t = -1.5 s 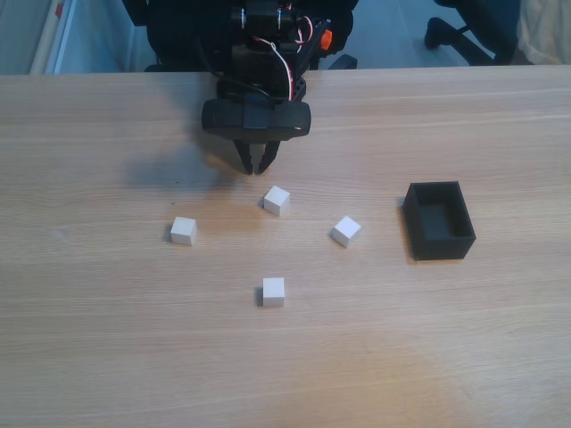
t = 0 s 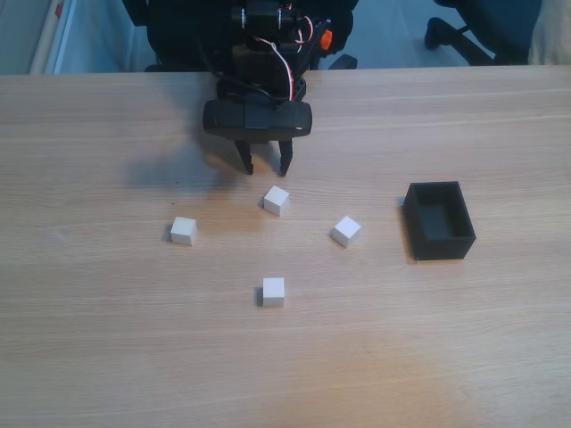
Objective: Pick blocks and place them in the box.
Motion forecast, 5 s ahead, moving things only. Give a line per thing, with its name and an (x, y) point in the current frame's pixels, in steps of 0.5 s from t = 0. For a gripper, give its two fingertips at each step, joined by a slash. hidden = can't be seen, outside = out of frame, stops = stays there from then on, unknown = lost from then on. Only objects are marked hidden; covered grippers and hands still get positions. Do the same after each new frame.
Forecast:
white cube: (277, 201) (277, 201) (277, 201) (277, 201) (277, 201) hidden hidden (423, 167) (429, 192) (429, 210) (429, 210)
gripper: (256, 174)/(276, 175) (258, 172)/(258, 172) (270, 168)/(277, 168) (278, 184)/(309, 187) (274, 198)/(306, 203) (266, 205)/(282, 209) (297, 197)/(307, 198) (402, 170)/(412, 167) (437, 189)/(461, 182) (403, 189)/(404, 189) (318, 179)/(344, 179)

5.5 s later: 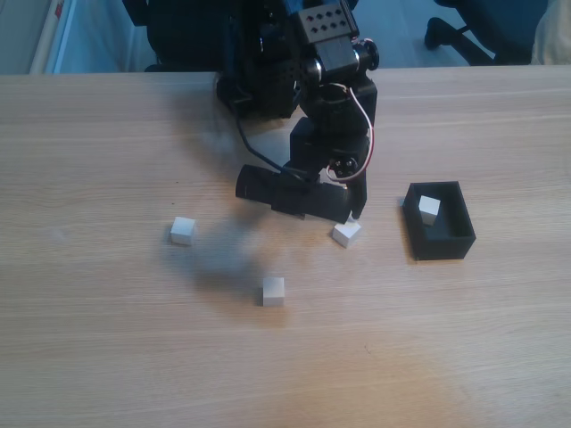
white cube: (346, 231) hidden hidden hidden (382, 210) (457, 171) (434, 227) stops
gripper: (324, 211)/(351, 219) (337, 214)/(367, 224) (342, 227)/(372, 237) (344, 234)/(357, 238) (380, 206)/(391, 206) (457, 170)/(468, 166) (450, 200)/(477, 189) (331, 206)/(348, 203) (283, 232)/(311, 232) (257, 258)/(287, 260) (264, 286)/(296, 287)

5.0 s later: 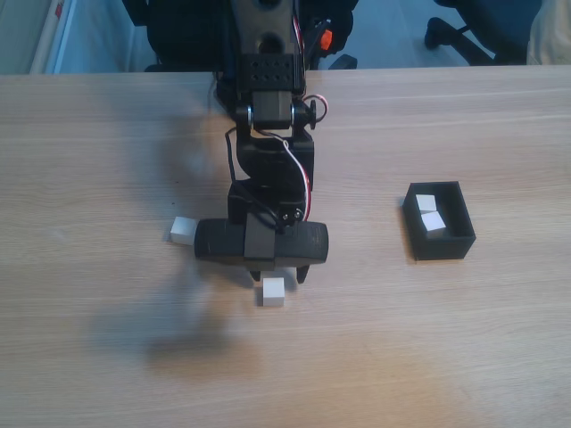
white cube: (274, 292) (274, 292) (265, 292) (368, 217) (428, 193) (443, 207) (449, 228) stops
gripper: (264, 286)/(296, 287) (259, 298)/(291, 300) (260, 300)/(270, 301) (356, 232)/(367, 230) (428, 203)/(438, 199) (445, 213)/(464, 205) (373, 222)/(396, 218) (254, 184)/(282, 190) (217, 186)/(242, 198) (177, 214)/(203, 227) (172, 221)/(200, 232)

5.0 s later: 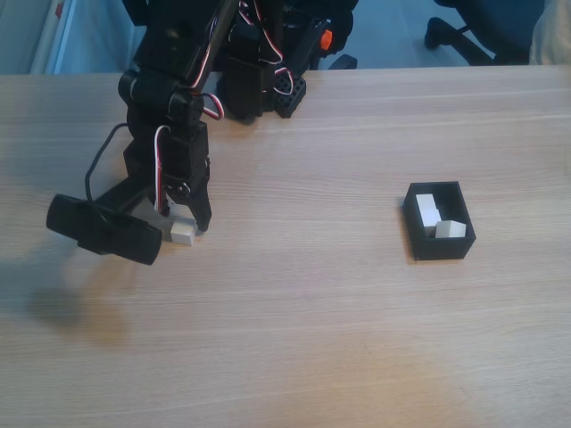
white cube: (184, 231) (184, 231) (216, 220) (256, 205) (364, 180) (433, 177) (457, 170) (445, 213) stops
gripper: (172, 221)/(200, 232) (175, 230)/(202, 241) (182, 230)/(191, 234) (235, 213)/(246, 215) (369, 181)/(381, 179) (430, 182)/(442, 179) (454, 172)/(466, 168) (445, 175)/(452, 173) (344, 169)/(344, 169) (278, 169)/(278, 169) (253, 185)/(253, 185)

